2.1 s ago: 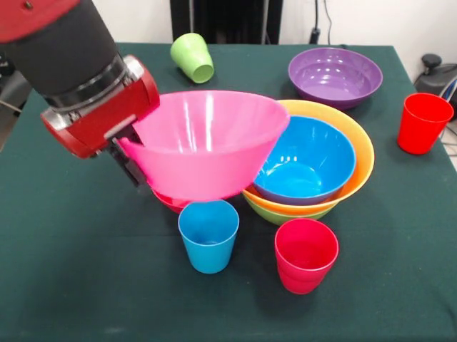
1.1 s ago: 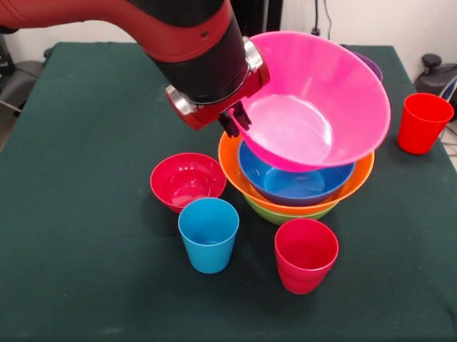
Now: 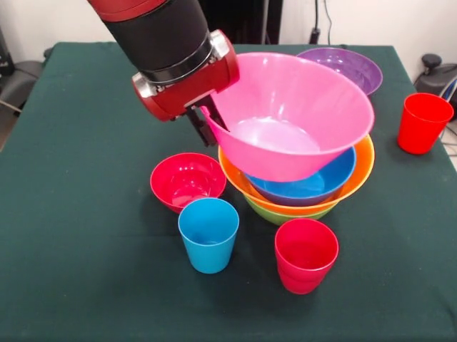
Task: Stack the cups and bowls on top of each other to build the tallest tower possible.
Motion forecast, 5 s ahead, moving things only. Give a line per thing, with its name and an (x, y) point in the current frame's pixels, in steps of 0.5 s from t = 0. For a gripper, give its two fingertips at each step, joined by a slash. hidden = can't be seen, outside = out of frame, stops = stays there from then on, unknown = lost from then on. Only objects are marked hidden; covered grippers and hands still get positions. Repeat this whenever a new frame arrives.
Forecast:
large pink bowl: (288, 116) (296, 123) (304, 122) (308, 120) (308, 119) (308, 119) (299, 130) (297, 134) stops
blue bowl: (297, 162) (289, 162) (291, 159) (292, 158) (291, 160) (291, 160) (288, 162) stops
gripper: (221, 139)/(221, 139) (234, 144)/(234, 144) (245, 140)/(245, 140) (249, 140)/(249, 140) (248, 139)/(248, 139) (248, 139)/(248, 139) (254, 136)/(242, 142) (261, 131)/(234, 147) (258, 133)/(231, 149) (247, 135)/(220, 150) (240, 144)/(214, 159)

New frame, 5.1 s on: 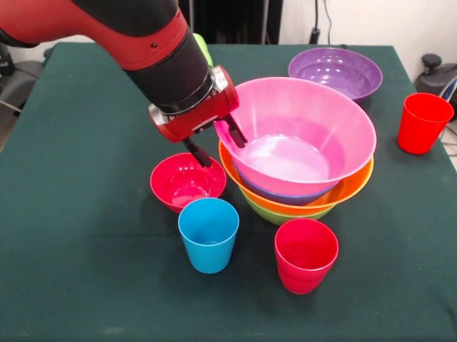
gripper: (241, 146)/(215, 160) (242, 149)/(216, 164) (238, 148)/(212, 162) (231, 135)/(203, 150) (215, 94)/(187, 112) (157, 35)/(129, 52) (100, 32)/(72, 44) (99, 96)/(71, 106) (128, 153)/(100, 164) (141, 174)/(113, 186) (119, 177)/(90, 187)

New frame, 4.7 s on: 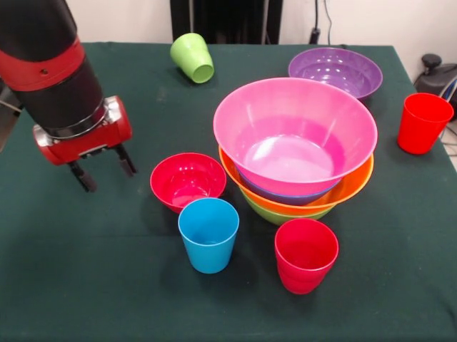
gripper: (127, 175)/(99, 186) (122, 176)/(93, 187) (130, 176)/(101, 187) (137, 175)/(108, 187) (154, 178)/(126, 191) (173, 178)/(147, 190) (182, 176)/(156, 189) (186, 174)/(161, 186) (184, 172)/(159, 183) (177, 169)/(152, 180) (168, 167)/(144, 177)

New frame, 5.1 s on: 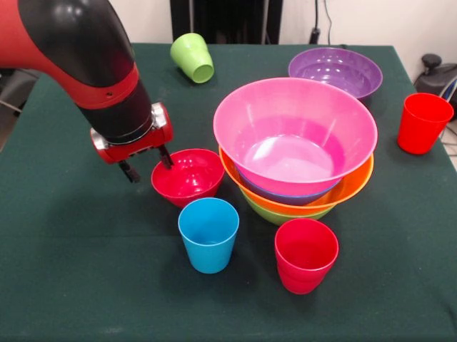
small red bowl: (188, 178) (189, 171) (186, 168) (188, 170) stops
gripper: (168, 168)/(143, 178) (163, 177)/(138, 187) (162, 183)/(136, 192) (163, 182)/(137, 191) (149, 168)/(121, 178) (107, 164)/(73, 173) (93, 215)/(53, 224) (138, 254)/(103, 263) (177, 242)/(146, 252) (179, 234)/(146, 245) (170, 224)/(132, 236)

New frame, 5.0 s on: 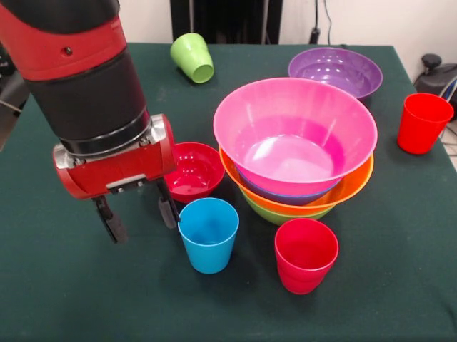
blue cup: (208, 235) (208, 235) (208, 235) (208, 235) (208, 235) (208, 234) (208, 234) (208, 234) (207, 225) (210, 215) (208, 217)
gripper: (170, 224)/(132, 236) (178, 220)/(140, 233) (195, 218)/(159, 231) (202, 228)/(167, 240) (219, 225)/(186, 236) (214, 224)/(183, 234) (207, 222)/(177, 232) (205, 222)/(176, 231) (208, 229)/(180, 238) (197, 235)/(197, 235) (194, 232)/(194, 232)

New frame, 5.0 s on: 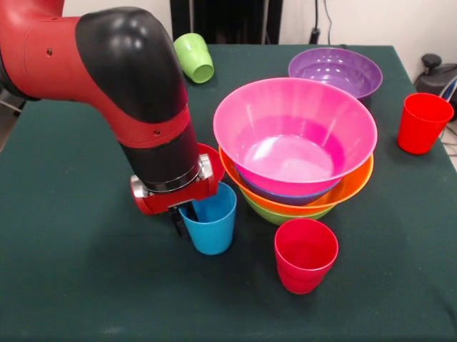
small red bowl: (188, 172) (185, 167) (184, 162) stops
blue cup: (208, 217) (155, 185) (96, 149) (42, 110) (82, 89) (167, 77) (214, 70) (241, 76) (276, 103) (296, 125) (285, 134)
gripper: (194, 232)/(194, 232) (154, 212)/(154, 212) (78, 167)/(78, 167) (15, 127)/(15, 127) (64, 111)/(64, 111) (161, 103)/(161, 103) (202, 99)/(202, 99) (226, 106)/(226, 106) (267, 135)/(267, 135) (285, 153)/(285, 153) (270, 159)/(270, 159)

